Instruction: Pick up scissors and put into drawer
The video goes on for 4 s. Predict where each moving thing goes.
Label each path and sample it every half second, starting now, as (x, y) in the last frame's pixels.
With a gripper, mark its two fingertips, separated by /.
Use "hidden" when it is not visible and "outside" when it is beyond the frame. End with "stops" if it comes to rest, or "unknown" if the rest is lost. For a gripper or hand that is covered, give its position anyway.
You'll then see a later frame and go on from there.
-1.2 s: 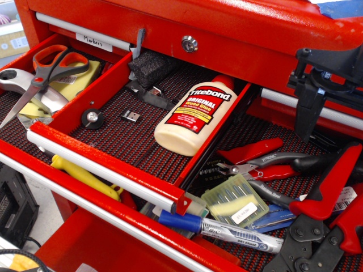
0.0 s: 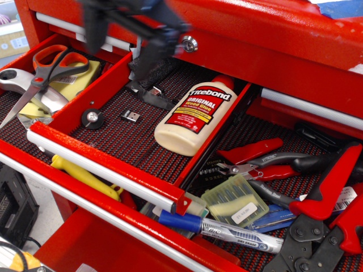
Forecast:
orange and gray scissors: (47, 77) (47, 77) (47, 77) (47, 77) (47, 77) (48, 77) (50, 76) (56, 60) (107, 63)
black robot gripper: (93, 53)/(139, 79) (31, 63)/(71, 82) (10, 72)/(45, 87) (13, 91)/(45, 104) (14, 100)/(45, 112) (14, 99)/(37, 108) (15, 97)/(30, 104) (34, 80)/(56, 85) (95, 81)/(119, 85)

